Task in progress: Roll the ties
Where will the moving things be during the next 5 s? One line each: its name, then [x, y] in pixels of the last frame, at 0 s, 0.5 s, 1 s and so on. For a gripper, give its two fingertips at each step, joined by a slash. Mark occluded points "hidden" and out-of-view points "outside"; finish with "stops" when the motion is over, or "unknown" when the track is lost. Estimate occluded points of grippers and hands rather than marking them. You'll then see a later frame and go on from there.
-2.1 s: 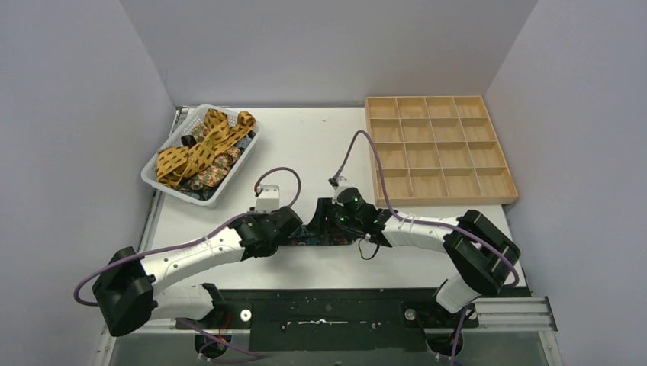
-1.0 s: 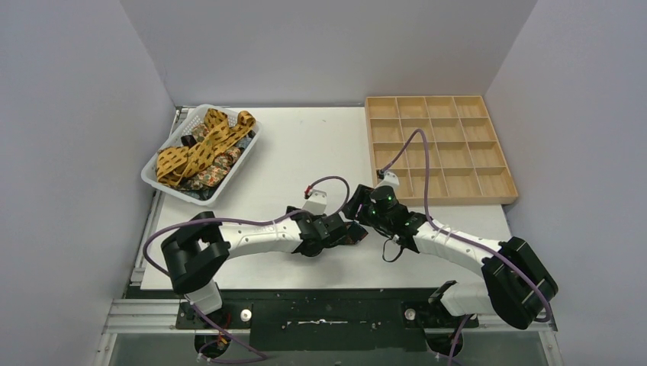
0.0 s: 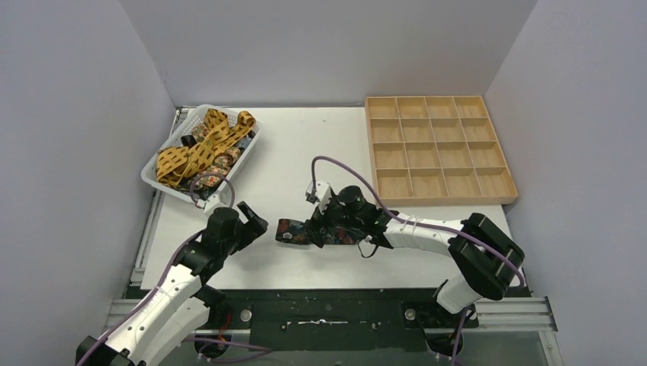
robot's left gripper: [245, 236]/[265, 222] [248, 243]/[266, 228] [248, 243]/[266, 229] [248, 246]/[267, 231] [249, 244]/[267, 229] [256, 244]/[273, 230] [259, 242]/[277, 229] [266, 240]/[283, 229] [270, 245]/[287, 235] [274, 241]/[291, 235] [280, 238]/[294, 234]
robot's right gripper: [302, 235]/[315, 208] [290, 245]/[291, 215] [293, 245]/[292, 227] [291, 251]/[290, 228] [299, 241]/[302, 209] [312, 224]/[329, 220] [307, 231]/[317, 231] [304, 232]/[311, 233] stops

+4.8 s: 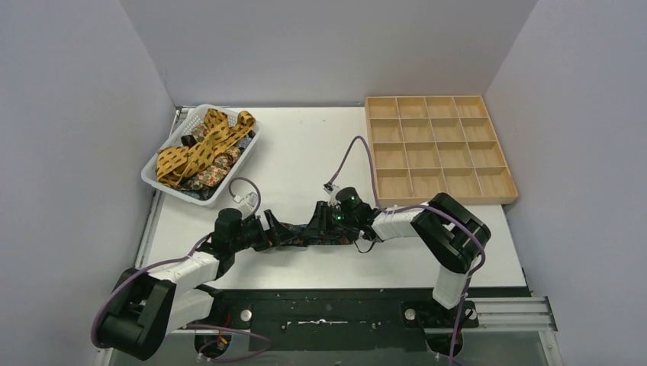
robot's left gripper: [280, 238]/[295, 234] [279, 238]/[292, 234] [276, 235]/[291, 231] [279, 235]/[286, 233] [277, 233]/[284, 231] [276, 234]/[283, 231] [272, 233]/[280, 229] [269, 232]/[278, 229] [268, 224]/[279, 223] [272, 220]/[283, 222] [283, 220]/[296, 224]
robot's right gripper: [302, 234]/[307, 235] [302, 234]/[308, 235] [302, 235]/[307, 236] [301, 235]/[308, 236] [303, 221]/[313, 219] [318, 226]/[324, 224] [318, 230]/[323, 229] [317, 232]/[322, 231] [318, 234]/[324, 234] [344, 215]/[350, 217] [352, 213]/[359, 215]

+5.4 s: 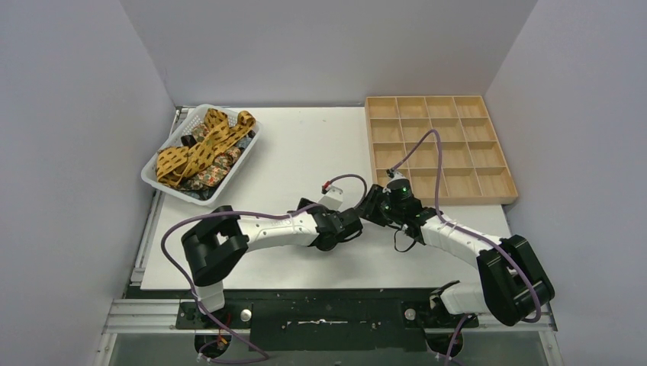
dark floral tie: hidden [316, 231] [314, 229] [314, 229] [314, 229] [314, 230] [314, 231] [313, 232] [310, 242] stops
robot's left gripper: [294, 222]/[313, 228] [297, 210]/[322, 212] [255, 226]/[277, 217] [256, 235]/[276, 224] [256, 235]/[275, 223] [257, 235]/[276, 224] [257, 235]/[277, 224] [257, 237]/[276, 225] [258, 238]/[277, 226] [259, 238]/[278, 227] [265, 236]/[283, 226]
robot's right gripper: [354, 211]/[362, 215] [345, 210]/[360, 214] [304, 218]/[324, 204] [297, 233]/[308, 206] [296, 236]/[305, 208] [290, 235]/[301, 206] [299, 242]/[308, 214] [300, 238]/[306, 219] [297, 253]/[302, 237] [295, 253]/[306, 224] [312, 236]/[335, 221]

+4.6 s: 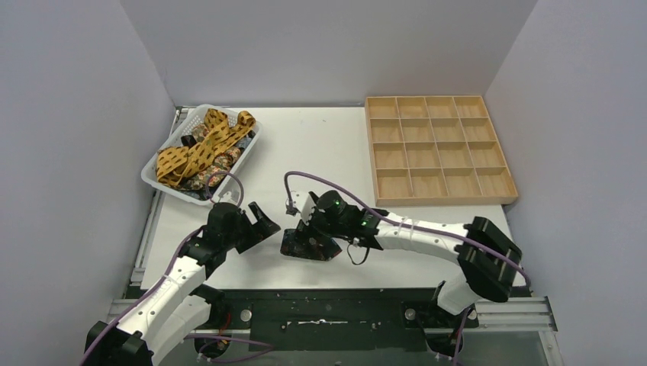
robot's left gripper: [259, 238]/[278, 227] [268, 236]/[285, 227] [273, 238]/[290, 230] [276, 243]/[292, 236] [280, 245]/[295, 238] [280, 244]/[295, 237] [279, 244]/[295, 237] [280, 246]/[295, 238] [286, 246]/[299, 241] [286, 236]/[299, 234] [283, 233]/[299, 235]
robot's right gripper: [296, 248]/[308, 219] [322, 236]/[340, 231] [313, 242]/[323, 241] [311, 245]/[319, 245] [313, 246]/[320, 246] [308, 235]/[317, 235] [308, 242]/[316, 242] [309, 240]/[315, 241] [308, 241]/[314, 242] [311, 228]/[322, 228] [330, 215]/[344, 218]

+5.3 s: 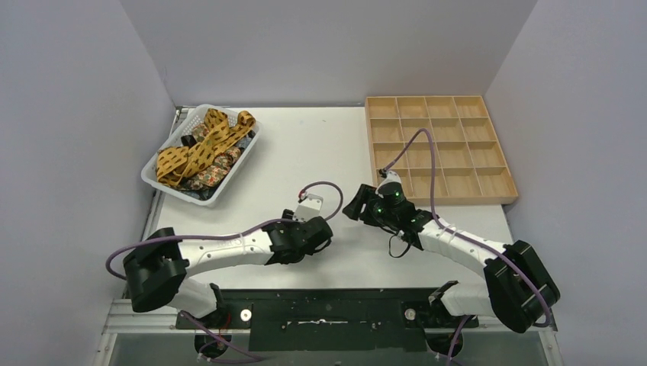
robot's left gripper: [289, 233]/[305, 238] [304, 238]/[325, 248] [311, 227]/[339, 235] [279, 233]/[303, 229] [292, 236]/[311, 233] [297, 239]/[312, 236] [299, 241]/[309, 239] [299, 242]/[307, 240] [286, 239]/[297, 235] [295, 261]/[297, 260] [307, 253]/[309, 253]
robot's right gripper: [344, 210]/[360, 214] [359, 207]/[376, 214] [345, 207]/[365, 212] [321, 228]/[340, 230] [314, 231]/[331, 233] [310, 232]/[325, 232] [310, 237]/[320, 235] [312, 239]/[315, 238] stops

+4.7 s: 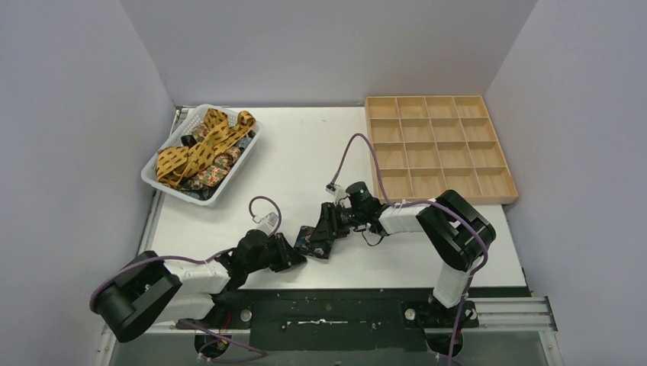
dark floral tie: [314, 242] [313, 241] [312, 240] [312, 239] [313, 238] [315, 236] [315, 237] [314, 237] [310, 234] [311, 233] [322, 219]
robot's left gripper: [304, 258]/[306, 258] [308, 251]/[309, 251] [308, 249]/[309, 249] [307, 248]/[308, 247] [305, 248]/[306, 247] [297, 249]/[301, 248] [305, 245]/[308, 244] [307, 243]/[309, 242] [305, 241]/[307, 240] [301, 242]/[306, 239] [299, 245]/[307, 241]
robot's right gripper: [310, 239]/[317, 239] [308, 240]/[317, 240] [306, 241]/[314, 240] [306, 241]/[309, 240] [306, 239]/[309, 239] [311, 235]/[314, 234] [307, 238]/[314, 237] [305, 239]/[313, 239] [304, 237]/[309, 237] [305, 236]/[309, 235] [317, 220]/[320, 220]

